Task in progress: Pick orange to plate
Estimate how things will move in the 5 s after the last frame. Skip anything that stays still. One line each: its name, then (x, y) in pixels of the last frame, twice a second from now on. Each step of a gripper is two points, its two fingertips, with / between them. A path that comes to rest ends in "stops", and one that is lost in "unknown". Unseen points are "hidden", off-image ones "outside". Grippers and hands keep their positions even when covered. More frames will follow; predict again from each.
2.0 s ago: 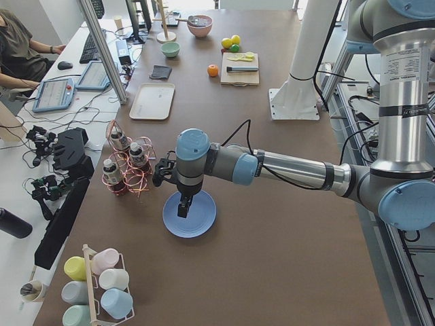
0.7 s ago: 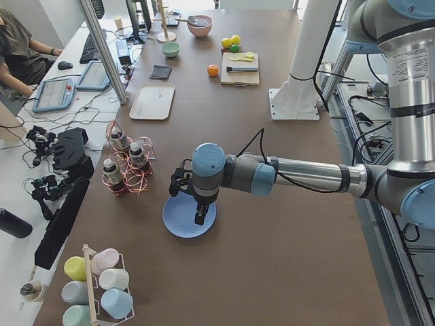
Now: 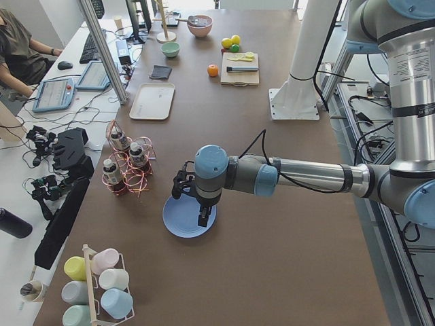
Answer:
blue plate: (190, 213) (190, 213) (190, 213) (190, 213) (190, 213) (190, 213) (189, 208) (190, 190) (199, 157) (209, 124) (217, 106)
robot's left gripper: (204, 222)/(210, 198) (204, 222)/(210, 199) (198, 231)/(204, 207) (183, 240)/(189, 218) (181, 244)/(187, 224) (183, 244)/(188, 228) (185, 240)/(187, 234) (182, 211)/(182, 210) (195, 163)/(195, 162) (210, 133)/(210, 132) (221, 115)/(221, 114)
robot's right gripper: (216, 7)/(213, 2) (216, 8)/(214, 3) (215, 9)/(213, 5) (213, 12)/(211, 8) (212, 15)/(210, 11) (209, 20)/(207, 16) (207, 26)/(206, 22) (208, 32)/(207, 28) (211, 39)/(210, 34) (213, 54)/(211, 48) (217, 65)/(214, 58)

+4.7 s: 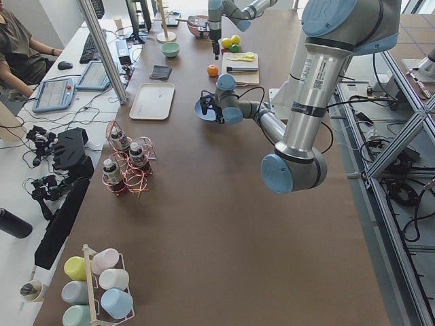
blue plate: (213, 109) (220, 103) (227, 97) stops
orange: (213, 71) (213, 71) (213, 71) (212, 70) (218, 77) (226, 87) (231, 93) stops
robot's left gripper: (216, 123)/(216, 123) (226, 112)/(226, 111) (231, 109)/(231, 109) (229, 111)/(228, 103) (215, 123)/(214, 109) (203, 151)/(205, 135) (200, 168)/(204, 151) (200, 168)/(204, 151) (199, 166)/(203, 149) (194, 169)/(197, 150) (181, 187)/(187, 167)
robot's right gripper: (215, 61)/(213, 54) (216, 68)/(214, 61) (213, 73)/(211, 65) (211, 74)/(209, 68) (210, 75)/(209, 70) (222, 90)/(222, 84) (230, 98)/(229, 92) (230, 99)/(229, 93) (226, 96)/(226, 88) (211, 67)/(213, 60) (202, 30)/(201, 24)

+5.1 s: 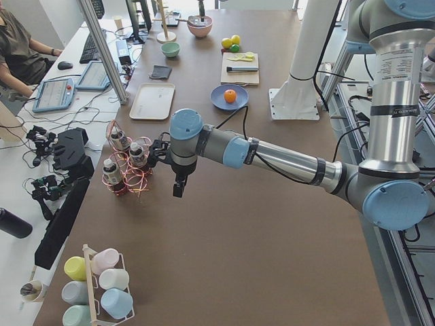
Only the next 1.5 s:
robot's left gripper: (180, 194)/(186, 173) (181, 206)/(189, 183) (186, 219)/(194, 196) (187, 220)/(195, 197)
robot's right gripper: (202, 23)/(200, 17) (204, 5)/outside outside outside

